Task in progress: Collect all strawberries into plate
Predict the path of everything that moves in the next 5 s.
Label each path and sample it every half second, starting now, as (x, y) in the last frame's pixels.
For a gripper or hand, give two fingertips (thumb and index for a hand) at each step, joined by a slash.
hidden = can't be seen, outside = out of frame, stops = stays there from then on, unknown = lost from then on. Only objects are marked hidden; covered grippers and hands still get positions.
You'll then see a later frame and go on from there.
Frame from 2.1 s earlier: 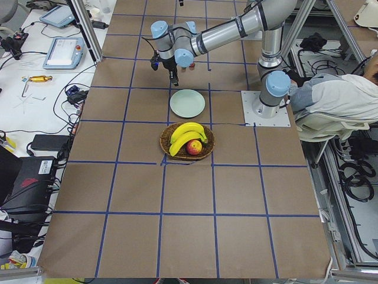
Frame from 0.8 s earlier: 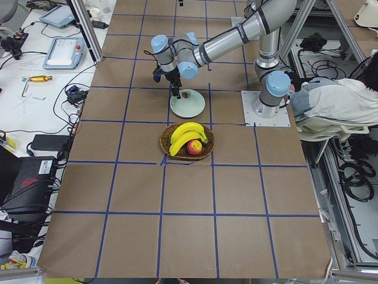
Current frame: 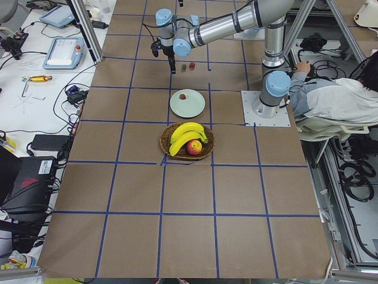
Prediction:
strawberry with green top: (184, 67) (184, 67) (184, 67) (184, 67) (184, 67) (181, 68) (179, 68) (179, 81) (179, 95) (182, 101) (186, 102)
hand on the left: (308, 63)/(299, 62) (314, 64)/(309, 62) (320, 65)/(319, 63) (326, 66)/(329, 63) (332, 69)/(334, 66) (331, 70)/(333, 66) (329, 69)/(331, 66) stops
hand on the right: outside outside outside (341, 67)/(341, 64) (347, 68)/(349, 64) (345, 69)/(346, 62) (342, 70)/(342, 60) (338, 73)/(340, 62) (334, 76)/(339, 64) outside outside
robot's left gripper: (174, 74)/(172, 64) (176, 67)/(173, 56) (178, 69)/(175, 58) (182, 70)/(180, 62) (184, 71)/(183, 63) (184, 69)/(183, 66) (179, 70)/(179, 66) (176, 81)/(176, 77) (179, 100)/(180, 96) (179, 105)/(182, 95) (175, 93)/(177, 82)

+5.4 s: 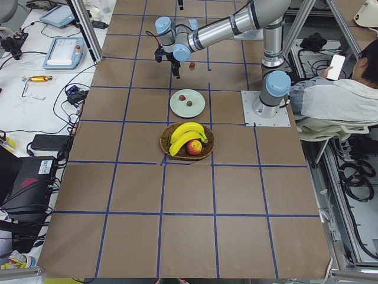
red strawberry: (192, 65) (192, 65) (192, 65) (192, 65) (192, 65) (192, 65) (186, 73) (181, 80) (180, 89) (182, 98) (184, 107)
hand on the left: (330, 67)/(331, 64) (323, 62)/(325, 59) outside outside outside outside outside outside outside outside (322, 59)/(322, 57)
robot's left gripper: (179, 79)/(179, 68) (183, 70)/(183, 59) (186, 67)/(186, 56) (190, 69)/(190, 60) (193, 70)/(192, 62) (193, 68)/(193, 65) (188, 66)/(187, 63) (179, 78)/(180, 75) (181, 96)/(182, 92) (179, 100)/(182, 89) (168, 87)/(170, 77)

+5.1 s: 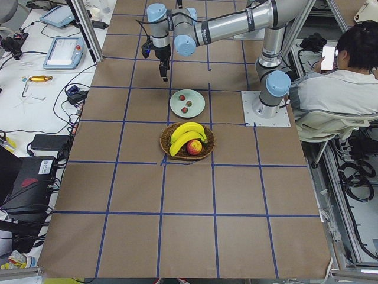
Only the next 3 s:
robot's left gripper: (166, 82)/(168, 71) (175, 56)/(176, 46) (184, 49)/(186, 38) (187, 50)/(188, 38) (185, 54)/(187, 42) stops
robot's right gripper: (180, 11)/(180, 2) (180, 2)/outside (179, 1)/outside outside outside stops

